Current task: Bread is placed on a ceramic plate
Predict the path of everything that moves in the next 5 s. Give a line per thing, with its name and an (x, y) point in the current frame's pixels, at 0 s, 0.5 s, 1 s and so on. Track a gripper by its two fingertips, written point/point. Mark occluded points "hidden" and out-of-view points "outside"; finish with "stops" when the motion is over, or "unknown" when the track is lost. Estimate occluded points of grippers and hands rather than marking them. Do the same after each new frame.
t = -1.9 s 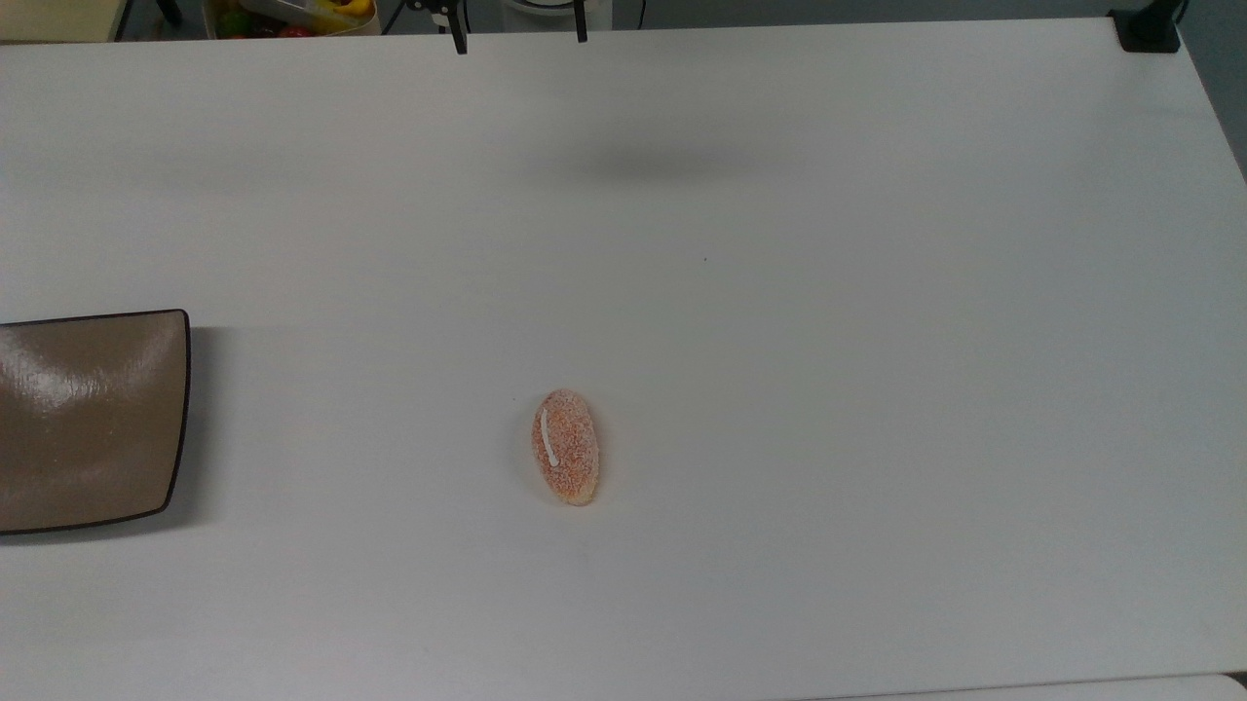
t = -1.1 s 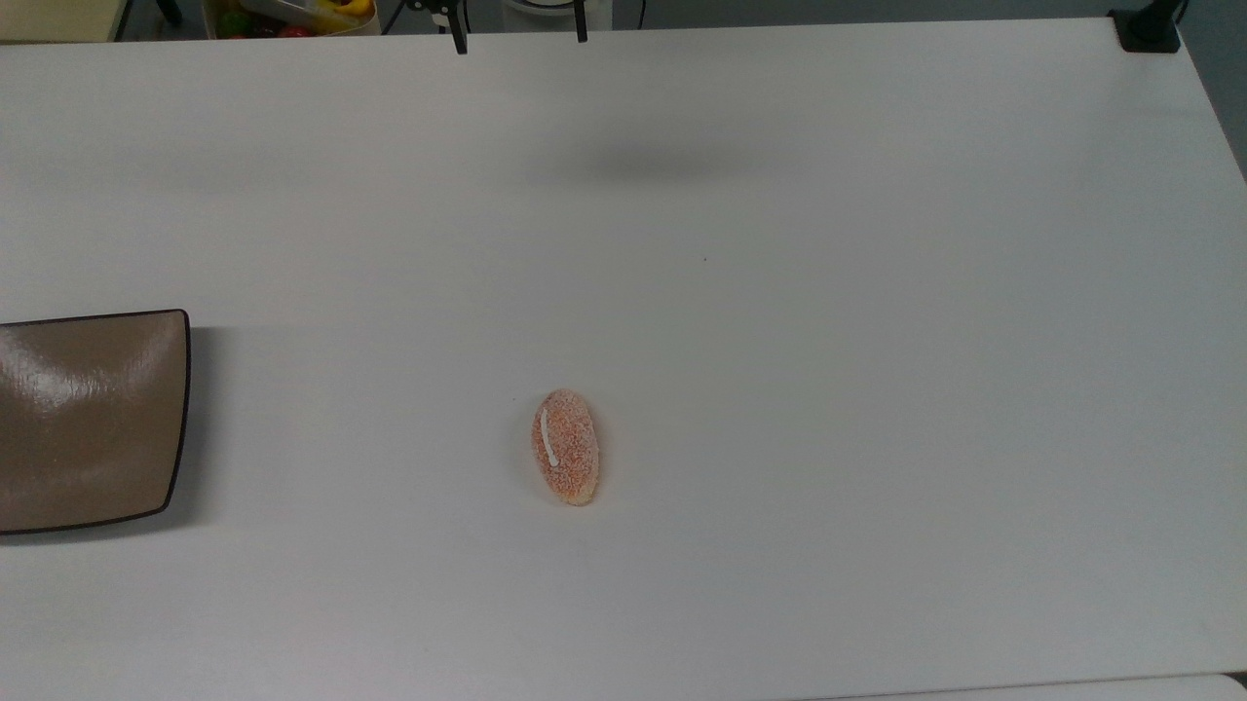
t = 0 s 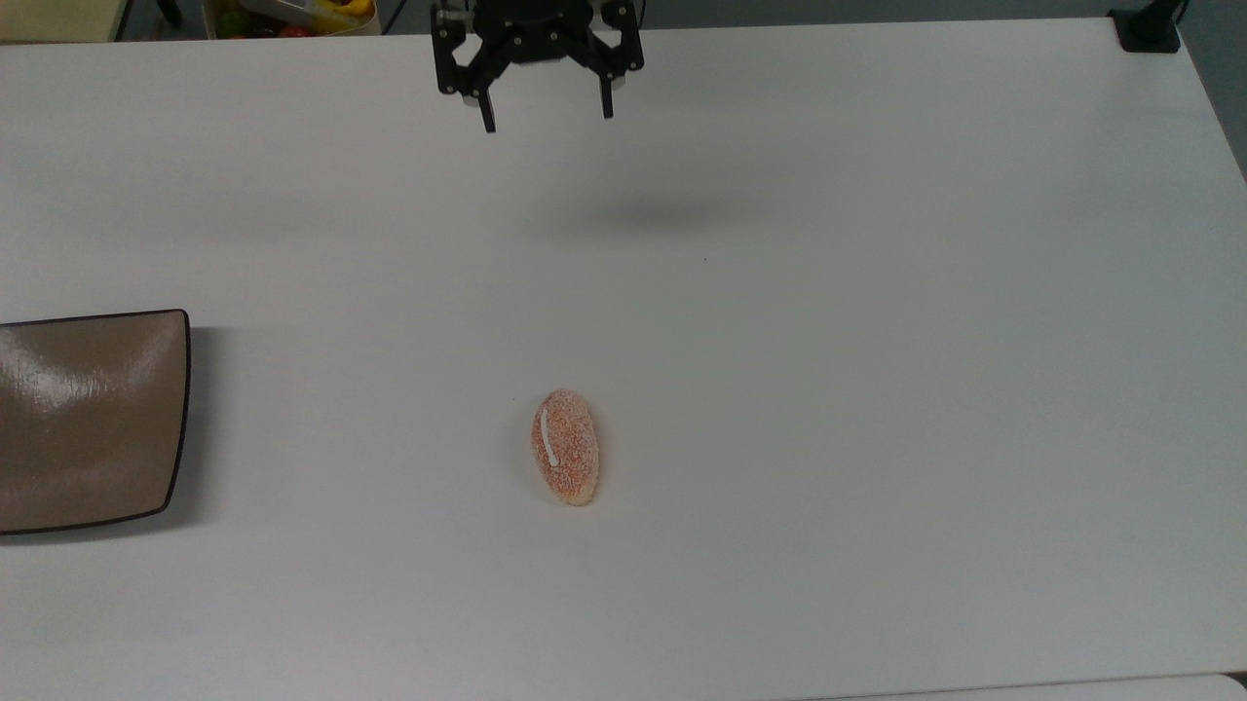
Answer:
oval bread roll: (565, 448) (565, 448) (565, 448) (565, 448) (565, 448) (565, 448) (565, 451) (565, 452) (543, 439) (451, 403) (278, 360)
gripper: (493, 125)/(600, 112) (497, 219)/(606, 206) (502, 360)/(606, 349) (511, 416)/(607, 405) (513, 432)/(604, 420) (515, 437)/(598, 425) (529, 440)/(581, 432) (547, 440)/(565, 437) (540, 435)/(558, 432) (445, 387)/(465, 387) (271, 349)/(293, 350)

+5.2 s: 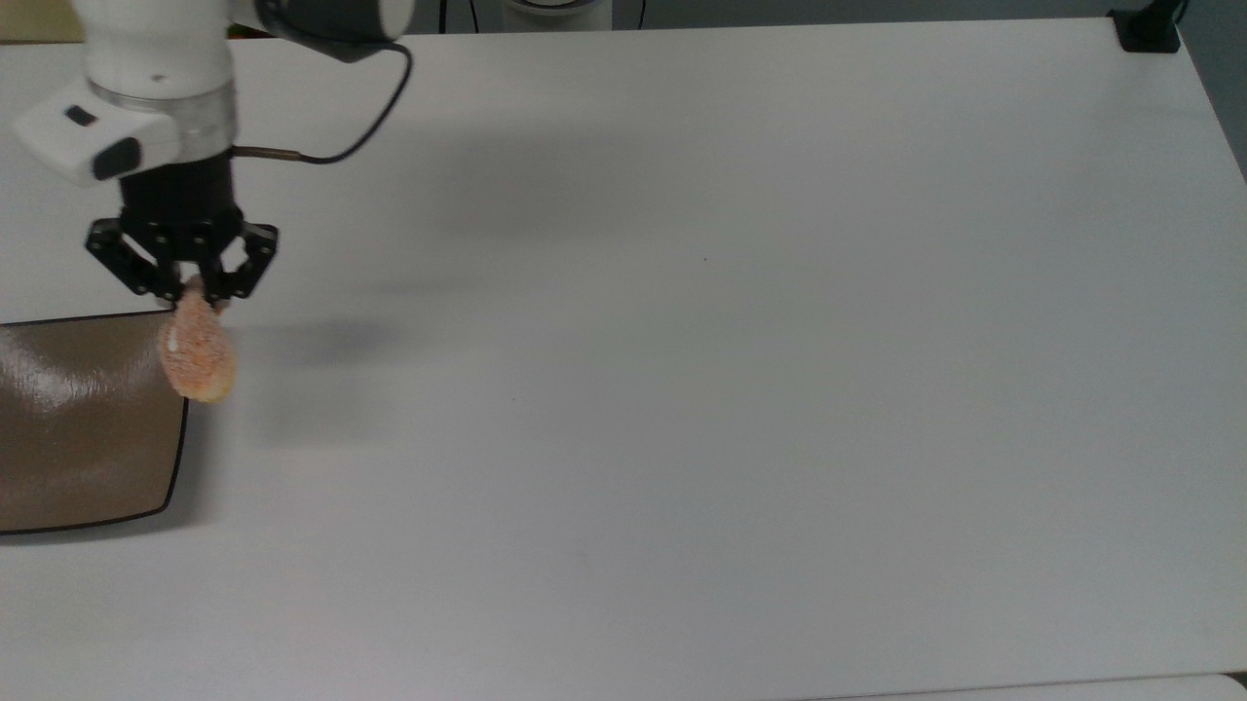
oval bread roll: (197, 343) (100, 361) (59, 399) (61, 411) (65, 417) stops
gripper: (188, 328)/(210, 328) (84, 357)/(106, 359) (57, 388)/(78, 390) (53, 399)/(82, 403) (27, 390)/(112, 401) (10, 382)/(116, 397) outside/(73, 337) outside/(114, 180) outside outside/(527, 2) (455, 42)/(567, 34)

